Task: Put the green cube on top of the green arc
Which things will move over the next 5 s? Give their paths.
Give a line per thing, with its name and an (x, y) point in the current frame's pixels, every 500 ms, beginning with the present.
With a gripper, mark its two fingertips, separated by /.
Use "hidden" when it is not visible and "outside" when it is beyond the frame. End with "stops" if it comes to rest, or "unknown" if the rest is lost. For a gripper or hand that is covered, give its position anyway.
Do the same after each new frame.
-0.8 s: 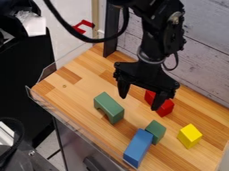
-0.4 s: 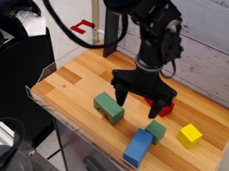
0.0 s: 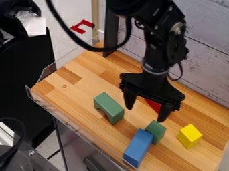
green cube: (155, 132) (155, 132) (155, 132) (155, 132) (155, 132) (153, 116) (139, 104) (113, 100) (106, 95) (108, 98) (107, 99)
black robot gripper: (129, 109)/(160, 121) (137, 114)/(166, 128) (141, 119)/(169, 134) (141, 125)/(167, 140) (142, 129)/(164, 144) (140, 116)/(162, 127) (127, 106)/(148, 116) (102, 103)/(123, 112) (96, 99)/(115, 106) (98, 100)/(116, 108) (97, 101)/(115, 109)

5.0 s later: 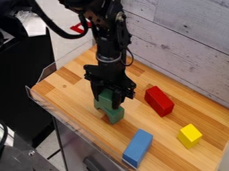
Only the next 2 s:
green cube: (107, 99) (109, 103) (112, 101) (114, 100) (115, 99)
black robot gripper: (97, 101)/(115, 109) (97, 105)/(115, 112) (93, 99)/(116, 106) (89, 92)/(118, 100) (94, 86)/(125, 97)

